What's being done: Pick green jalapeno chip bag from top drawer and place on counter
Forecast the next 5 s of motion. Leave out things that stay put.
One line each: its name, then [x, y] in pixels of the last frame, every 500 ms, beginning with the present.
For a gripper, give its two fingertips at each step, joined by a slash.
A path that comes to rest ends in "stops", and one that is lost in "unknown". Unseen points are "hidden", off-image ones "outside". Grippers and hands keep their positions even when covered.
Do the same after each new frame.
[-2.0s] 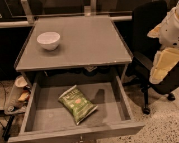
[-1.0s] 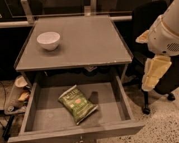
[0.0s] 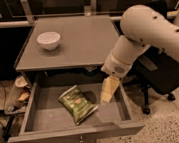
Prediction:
robot gripper: [104, 103]/[101, 69] [98, 107]/[99, 73] [87, 113]/[91, 82] [79, 117]/[85, 87] [76, 119]/[83, 90] [70, 117]/[79, 90] [66, 117]/[77, 91] [65, 116]/[76, 91] [66, 115]/[77, 91] [64, 116]/[75, 93] [66, 115]/[74, 96]

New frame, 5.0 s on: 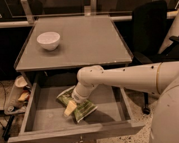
green jalapeno chip bag: [77, 103] [77, 102] [79, 100] [83, 97] [86, 94] [91, 80] [96, 66] [89, 57] [81, 47] [76, 42] [78, 43]
robot gripper: [66, 115]/[74, 96] [70, 110]/[74, 101] [76, 106]/[78, 100] [81, 102]/[83, 96] [87, 98]/[88, 93] [91, 84]/[93, 79] [96, 70]/[98, 65] [88, 61]/[90, 55] [80, 51]/[82, 46] [75, 45]/[77, 40] [76, 46]/[79, 42]

